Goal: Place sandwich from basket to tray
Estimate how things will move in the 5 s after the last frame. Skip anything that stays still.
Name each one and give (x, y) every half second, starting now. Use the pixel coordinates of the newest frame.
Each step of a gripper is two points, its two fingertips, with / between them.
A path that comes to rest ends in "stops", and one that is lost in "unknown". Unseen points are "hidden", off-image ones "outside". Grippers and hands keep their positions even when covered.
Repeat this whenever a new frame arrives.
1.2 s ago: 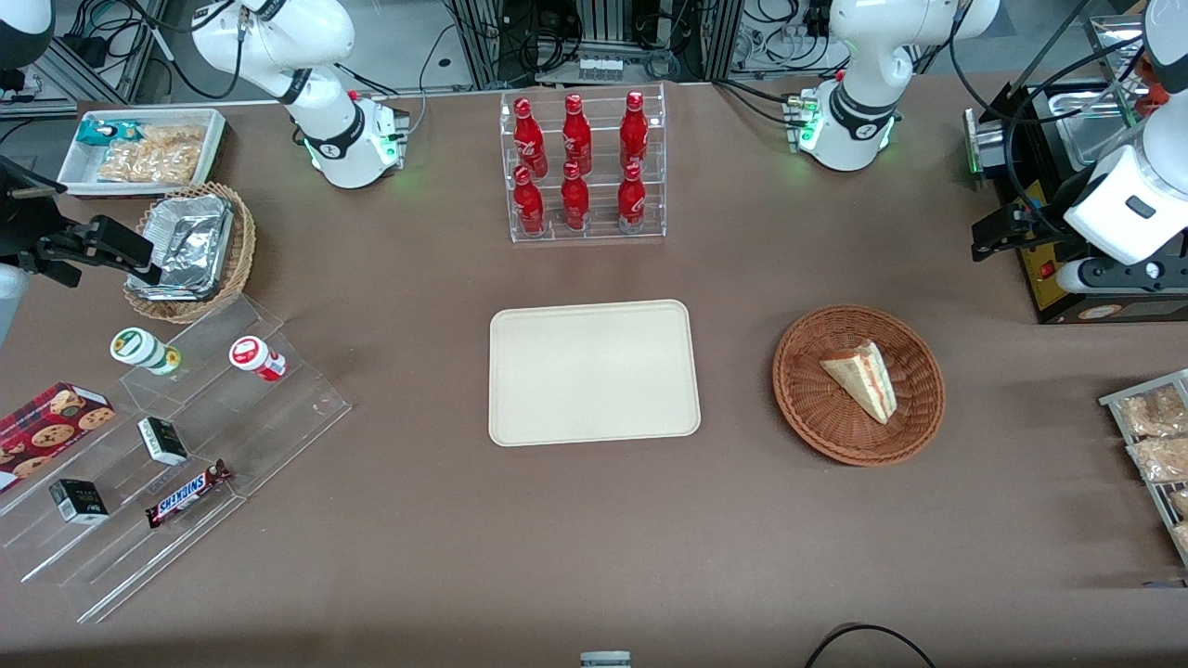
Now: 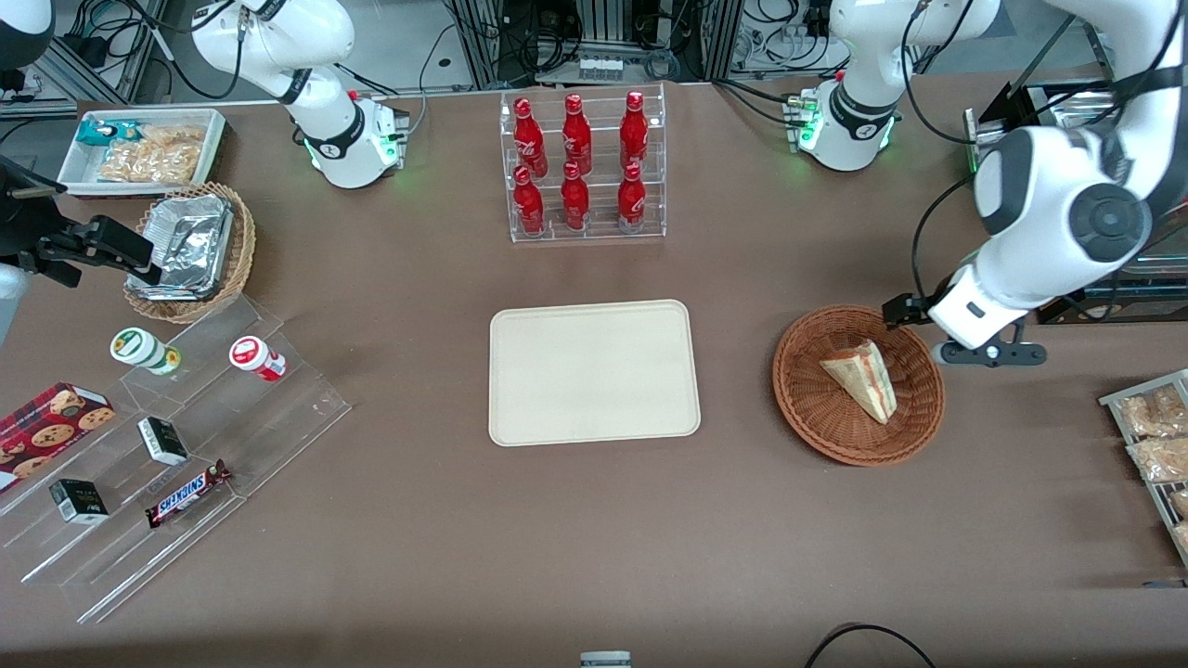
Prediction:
triangular sandwich: (861, 380) (861, 380) (861, 380) (861, 380) (861, 380) (860, 377) (815, 377) (727, 377) (644, 374) (605, 372) (596, 371)
gripper: (892, 325)/(951, 325) (871, 340)/(920, 321) (859, 364)/(894, 329) (853, 375)/(886, 341) (844, 380)/(872, 347) (850, 366)/(862, 356) (824, 344)/(833, 341) (720, 342)/(728, 340) (633, 344)/(641, 343) (592, 344)/(600, 343) (590, 346)/(599, 344)

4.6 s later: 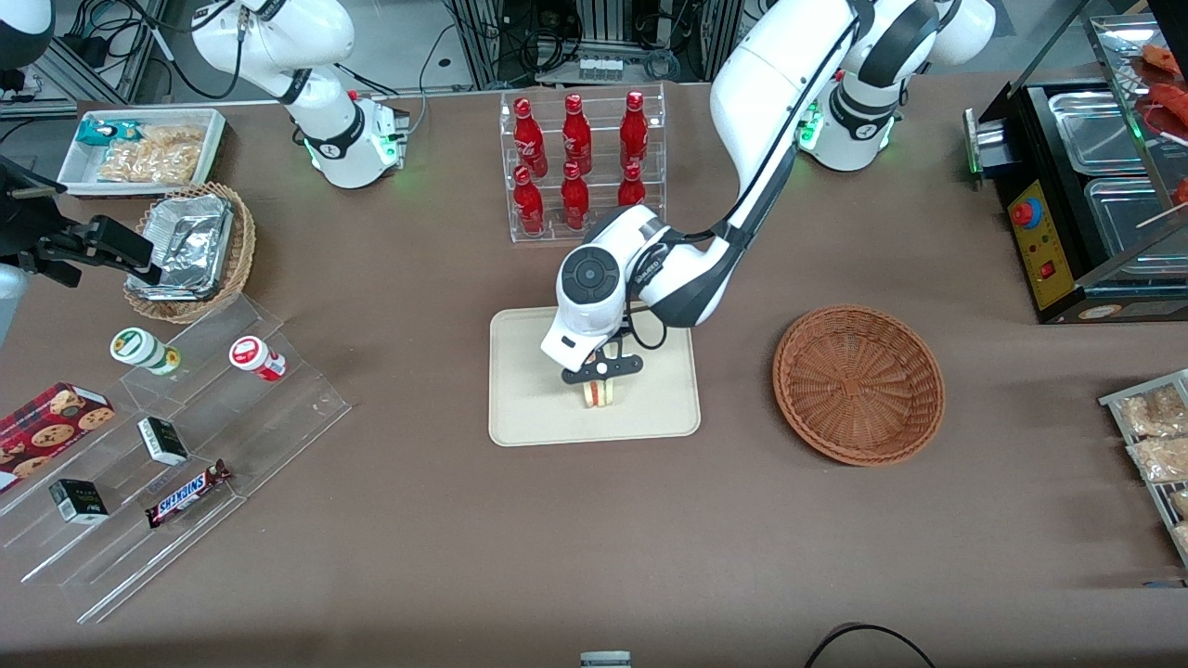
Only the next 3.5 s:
gripper: (591, 345)/(599, 344) (588, 346)/(599, 344) (561, 348)/(606, 339) (608, 339)/(662, 326) (700, 350)/(756, 332) (793, 337)/(853, 322) (858, 306)/(923, 297) (948, 271)/(1018, 271)

